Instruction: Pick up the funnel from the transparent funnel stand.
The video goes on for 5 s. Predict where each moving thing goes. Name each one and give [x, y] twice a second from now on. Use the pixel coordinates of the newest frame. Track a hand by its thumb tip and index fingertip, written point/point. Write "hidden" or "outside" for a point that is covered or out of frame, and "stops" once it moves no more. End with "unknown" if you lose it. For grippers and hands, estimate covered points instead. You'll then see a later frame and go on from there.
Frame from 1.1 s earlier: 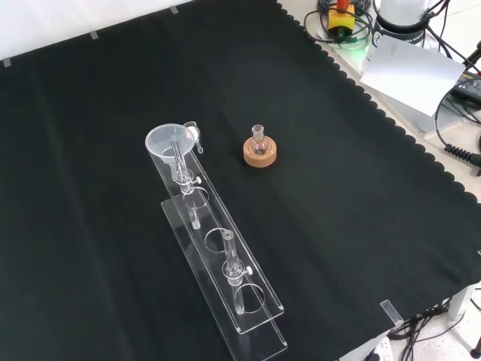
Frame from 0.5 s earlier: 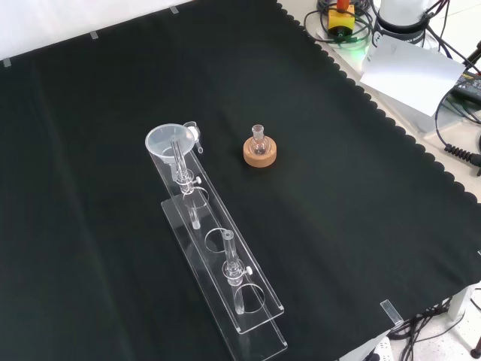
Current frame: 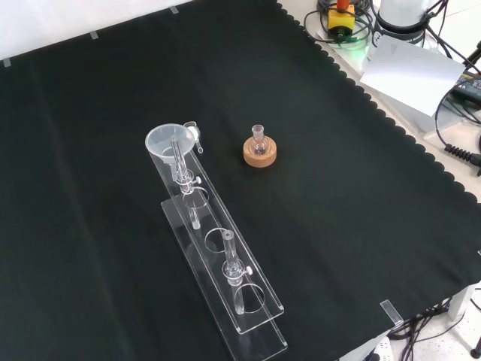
white five-fingered robot hand: outside outside outside [195, 61]/[144, 60] [196, 96]/[141, 96] [201, 116]/[138, 117] [206, 124]/[137, 130] [211, 131]/[136, 143] [212, 137]/[135, 152] [209, 140]/[135, 155] [207, 139]/[136, 154]

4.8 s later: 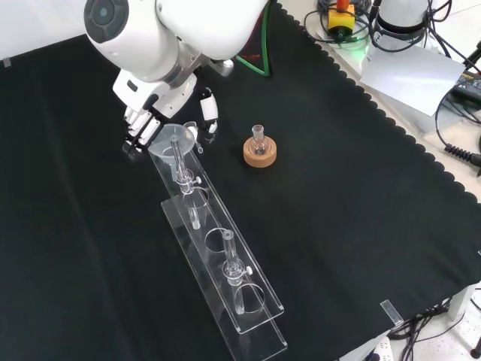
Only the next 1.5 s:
translucent plastic funnel: [171, 147] [171, 140] [172, 132] [172, 125]
white five-fingered robot hand: [207, 141]/[135, 157] [207, 136]/[136, 149] [206, 130]/[137, 141] [205, 124]/[138, 132]

